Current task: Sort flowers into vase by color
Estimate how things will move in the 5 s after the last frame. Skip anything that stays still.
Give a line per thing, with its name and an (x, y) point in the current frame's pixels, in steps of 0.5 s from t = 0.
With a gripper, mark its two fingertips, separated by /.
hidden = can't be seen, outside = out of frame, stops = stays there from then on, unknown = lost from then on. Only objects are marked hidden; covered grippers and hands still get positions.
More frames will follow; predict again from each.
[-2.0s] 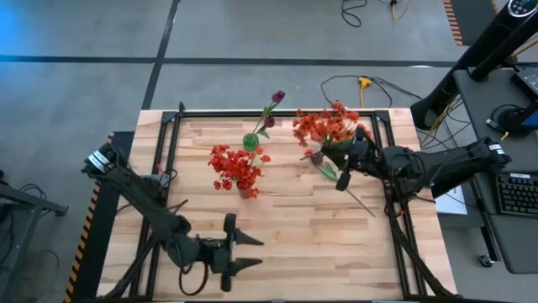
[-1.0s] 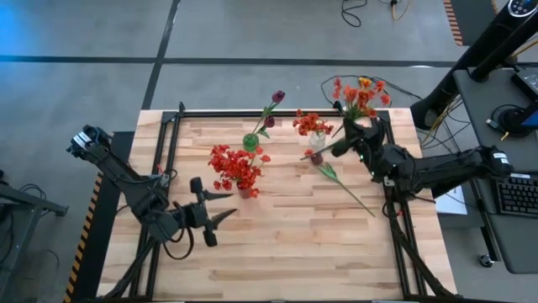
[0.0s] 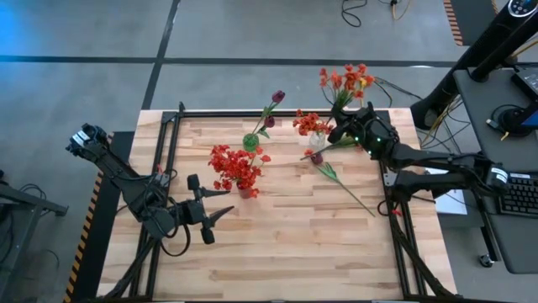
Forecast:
orange flower bunch: (343, 93) (340, 94) (336, 96) (330, 101) (325, 106) stops
robot's left gripper: (231, 193)/(234, 205) (231, 193)/(234, 205) (231, 193)/(234, 205) (231, 193)/(234, 205) (231, 193)/(234, 205) (231, 193)/(234, 205) (231, 192)/(234, 205) (233, 204)/(234, 218) (238, 209)/(240, 223) (247, 220)/(249, 235) (242, 228)/(245, 243)
robot's right gripper: (332, 108)/(333, 108) (331, 109)/(331, 109) (327, 110)/(328, 110) (324, 113)/(328, 110) (327, 121)/(333, 117) (327, 135)/(332, 131) (330, 158)/(335, 154) (331, 176)/(337, 171) (328, 183)/(335, 176) (330, 180)/(331, 178) (330, 178)/(330, 177)

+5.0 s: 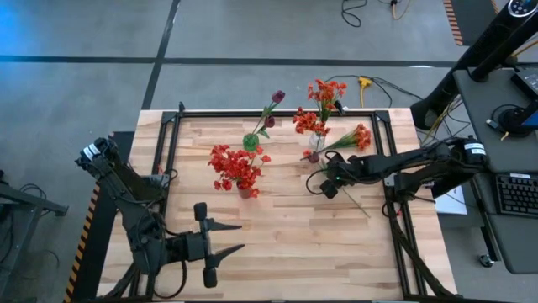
purple tulip: (331, 178) (332, 189) (333, 210) (322, 219) (305, 230) (288, 241) (281, 242) (279, 243) (254, 227) (201, 171) (173, 117)
robot's left gripper: (242, 228)/(245, 243) (243, 230)/(245, 245) (252, 235)/(256, 253) (268, 227)/(274, 248) (282, 228)/(286, 249) (284, 232)/(287, 248) (286, 239)/(286, 240) (285, 240)/(285, 240) (272, 228)/(272, 228) (225, 172)/(225, 172) (195, 117)/(195, 117)
robot's right gripper: (330, 178)/(330, 177) (330, 188)/(330, 188) (331, 214)/(331, 214) (315, 224)/(315, 224) (288, 243)/(288, 242) (281, 245)/(281, 245) (278, 241)/(278, 240) (282, 244)/(278, 232) (300, 232)/(295, 218) (300, 219)/(297, 206) (296, 220)/(294, 207)

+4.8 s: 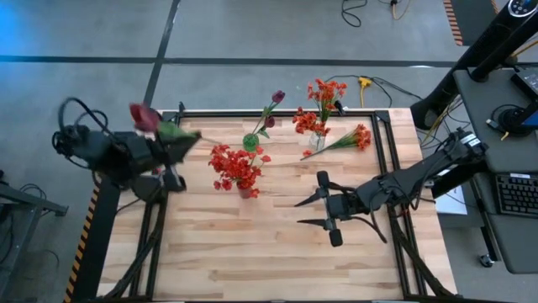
purple tulip: (165, 127) (185, 102) (205, 77) (218, 64) (223, 79) (226, 91) (231, 94) (234, 96) (237, 98) (236, 102) (231, 114)
robot's left gripper: (202, 135)/(202, 135) (198, 104)/(198, 104) (214, 91)/(214, 91) (226, 83)/(226, 83) (232, 99)/(232, 99) (234, 109)/(234, 109) (241, 112)/(241, 112) (244, 115)/(244, 115) (244, 115)/(244, 115) (245, 116)/(245, 116) (245, 115)/(246, 119)

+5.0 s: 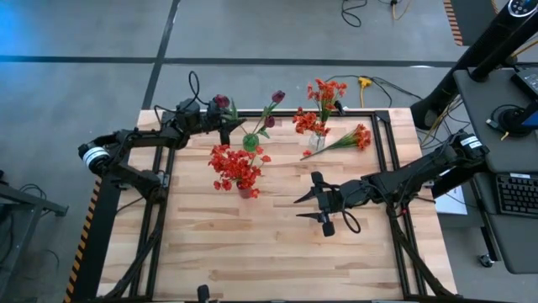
robot's left gripper: (245, 115)/(246, 119) (240, 118)/(243, 128) (228, 123)/(233, 134) (227, 121)/(232, 132) (229, 118)/(234, 129) (227, 118)/(231, 130) (212, 125)/(218, 137) (207, 135)/(213, 145) (208, 141)/(215, 150) (217, 153)/(223, 165) (210, 161)/(217, 173)
robot's right gripper: (296, 214)/(294, 203) (296, 214)/(294, 203) (295, 209)/(294, 199) (294, 205)/(293, 195) (293, 202)/(293, 192) (294, 202)/(293, 192) (294, 202)/(294, 192) (297, 203)/(297, 193) (310, 183)/(314, 176) (325, 167)/(330, 161) (332, 164)/(336, 156)

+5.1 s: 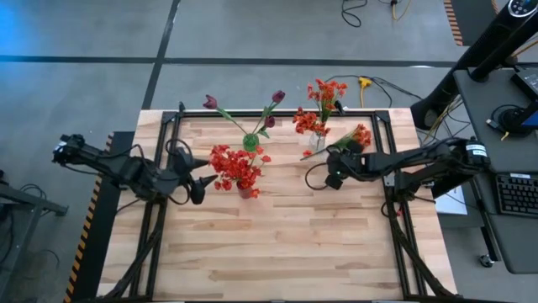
orange flower bunch: (346, 142) (346, 142) (346, 142) (346, 142) (346, 142) (345, 143) (341, 145) (337, 147) (333, 150) stops
robot's right gripper: (331, 163)/(335, 156) (331, 153)/(338, 148) (314, 157)/(318, 155) (308, 157)/(308, 157) (309, 154)/(309, 154) (306, 152)/(306, 152) (306, 154)/(306, 154) (301, 160)/(301, 160) (300, 176)/(300, 176) (314, 170)/(314, 170) (305, 177)/(305, 177)

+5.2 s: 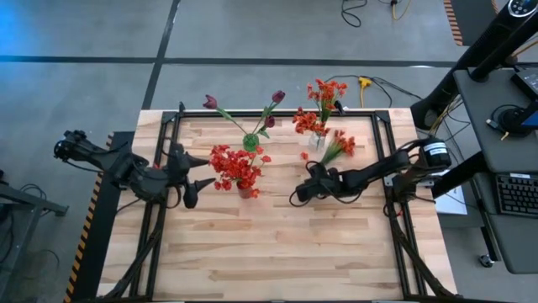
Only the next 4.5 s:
orange flower bunch: (331, 155) (333, 159) (333, 159) (333, 159) (333, 159) (335, 159) (338, 161) (340, 164) (344, 180) (331, 198)
robot's left gripper: (211, 163)/(216, 178) (210, 158)/(216, 174) (210, 158)/(216, 174) (210, 158)/(216, 174) (210, 158)/(216, 174) (210, 158)/(216, 174) (210, 158)/(216, 174) (211, 159)/(217, 175) (212, 162)/(218, 177) (226, 189)/(225, 207)
robot's right gripper: (305, 183)/(305, 183) (330, 192)/(330, 192) (335, 173)/(336, 173) (325, 174)/(335, 173) (320, 170)/(334, 169) (325, 170)/(334, 170) (335, 177)/(338, 176) (340, 181)/(340, 181) (352, 196)/(352, 195) (349, 211)/(349, 211)

